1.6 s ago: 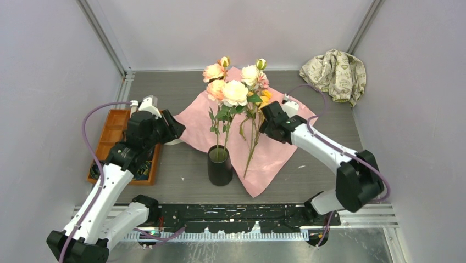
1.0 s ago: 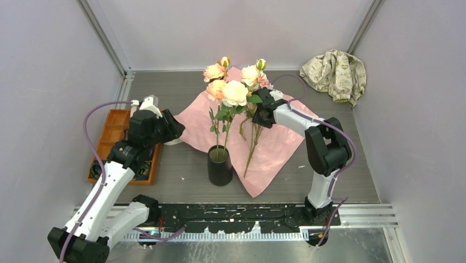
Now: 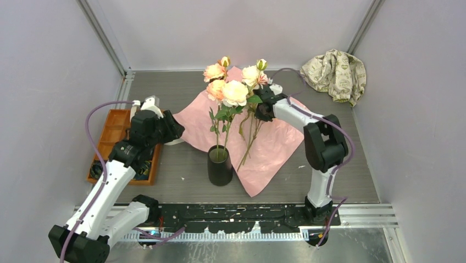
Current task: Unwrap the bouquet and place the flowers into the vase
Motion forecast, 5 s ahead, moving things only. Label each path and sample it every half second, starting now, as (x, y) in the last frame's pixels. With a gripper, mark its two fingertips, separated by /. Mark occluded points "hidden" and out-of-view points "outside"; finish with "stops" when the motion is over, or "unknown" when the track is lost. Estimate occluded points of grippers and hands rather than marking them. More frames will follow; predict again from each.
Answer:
yellow rose spray: (258, 116) (296, 89) (335, 63) (275, 60) (188, 74) (174, 77) (161, 68) (157, 64) (164, 78) (173, 108) (181, 137)
robot's right gripper: (262, 118)/(262, 118) (292, 101)/(292, 101) (325, 85)/(325, 85) (284, 63)/(284, 63) (208, 104)/(208, 104) (195, 95)/(195, 95) (186, 92)/(186, 92) (185, 83)/(185, 83) (193, 97)/(193, 97) (201, 125)/(209, 119) (226, 136)/(237, 129)

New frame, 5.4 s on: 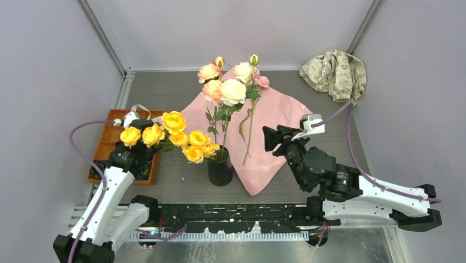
yellow rose spray: (177, 138) (176, 134) (179, 130) stops
pink rose spray: (254, 109) (254, 109) (254, 109) (254, 109) (254, 109) (254, 109) (254, 109) (255, 107) (256, 105) (262, 96) (266, 69)
robot's left gripper: (155, 144)/(165, 136) (157, 147)/(162, 140) (145, 120)/(149, 112) (141, 104)/(141, 97) (158, 92)/(160, 86) (161, 102)/(164, 96) (159, 109)/(163, 103) (159, 111)/(163, 105) stops
robot's right gripper: (263, 127)/(275, 125) (291, 121)/(304, 126) (323, 92)/(336, 101) (316, 79)/(326, 87) (273, 91)/(280, 95) (254, 103)/(261, 106) (254, 106)/(256, 107) (255, 106)/(257, 106) (256, 107)/(256, 107) (264, 91)/(264, 91) (276, 68)/(276, 68)

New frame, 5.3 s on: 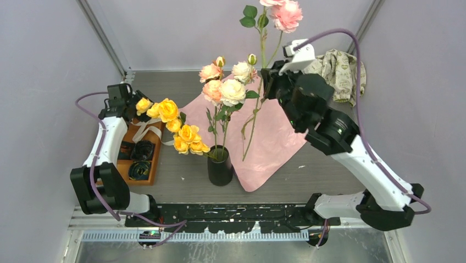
pink rose spray: (268, 49) (240, 54) (212, 59) (196, 67) (197, 81) (198, 95) (198, 99) stops
robot's left gripper: (157, 113)/(161, 108) (156, 112)/(160, 107) (155, 112)/(159, 107) (156, 114)/(160, 109) (156, 115)/(160, 109) (156, 115)/(160, 110) (149, 116)/(154, 110) (145, 118)/(150, 113) (120, 126)/(125, 118) stops
robot's right gripper: (264, 69)/(264, 69) (230, 79)/(230, 79) (209, 83)/(209, 83) (205, 110)/(205, 110) (211, 130)/(214, 128) (222, 139)/(232, 132) (253, 127)/(264, 126) (282, 104)/(291, 108) (275, 94)/(282, 98) (264, 100)/(269, 102) (262, 103)/(266, 105)

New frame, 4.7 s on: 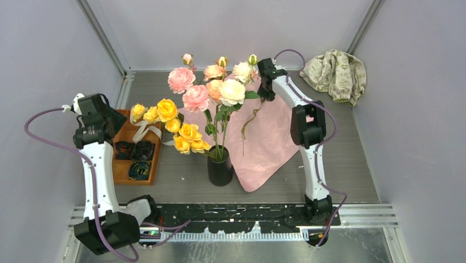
single cream rose: (257, 110) (258, 112) (258, 113) (276, 83) (276, 70) (241, 76) (204, 83) (203, 82) (201, 85) (200, 88) (217, 93)
robot's left gripper: (118, 124)/(123, 117) (119, 124)/(124, 117) (120, 124)/(125, 117) (120, 123)/(124, 116) (115, 116)/(120, 109) (110, 114)/(116, 107) (110, 116)/(116, 108) (109, 116)/(115, 109) stops
robot's right gripper: (262, 98)/(267, 100) (263, 104)/(265, 104) (266, 107)/(266, 107) (284, 72)/(284, 72) (280, 65)/(280, 65) (239, 77)/(239, 77) (206, 88)/(206, 88) (203, 86)/(203, 86) (200, 86)/(200, 86) (198, 89)/(198, 89) (217, 98)/(217, 98)

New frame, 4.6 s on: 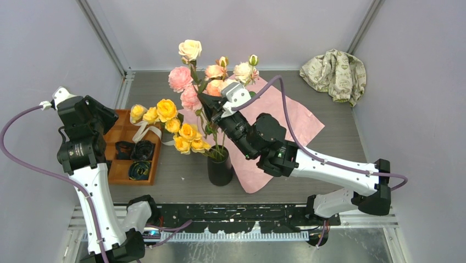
yellow rose spray: (178, 129) (178, 129) (178, 129) (178, 129) (178, 129) (176, 130) (175, 129) (176, 128) (180, 121) (186, 117) (186, 117)
pink rose spray: (197, 100) (197, 100) (197, 100) (197, 100) (197, 100) (195, 98) (195, 98) (195, 98) (197, 97) (208, 96) (208, 96)
single cream rose: (202, 93) (222, 93) (220, 103) (216, 113) (215, 126) (214, 133) (213, 136) (213, 138) (212, 140) (211, 142) (211, 161)
peach rose spray: (216, 98) (216, 98) (216, 98) (216, 98) (216, 98) (217, 98) (218, 98) (218, 98) (219, 99) (229, 102) (230, 102)
white rose spray: (237, 95) (237, 95) (237, 95) (237, 95) (237, 95) (237, 95) (237, 95) (237, 95) (237, 97) (246, 104) (247, 105)
robot's right gripper: (199, 94)/(199, 94) (222, 98)/(222, 98) (221, 109)/(221, 109) (221, 120)/(221, 120) (217, 133)/(217, 133) (219, 141)/(219, 141) (218, 144)/(218, 144) (216, 149)/(216, 149) (217, 153)/(217, 152) (215, 155)/(221, 152) (211, 163)/(224, 155)

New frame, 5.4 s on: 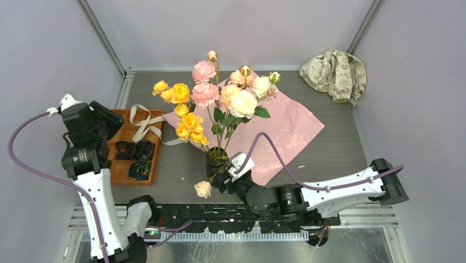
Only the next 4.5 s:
single cream rose: (211, 178) (221, 178) (229, 178) (228, 172) (221, 159) (210, 156) (197, 164) (208, 165) (223, 168) (236, 185)
robot's right gripper: (213, 168)/(226, 158) (221, 168)/(235, 159) (233, 170)/(248, 162) (234, 165)/(236, 163) (226, 160)/(226, 160) (218, 145)/(218, 145) (210, 156)/(210, 156) (210, 162)/(219, 157) (224, 160)/(234, 155) (247, 161)/(257, 158)

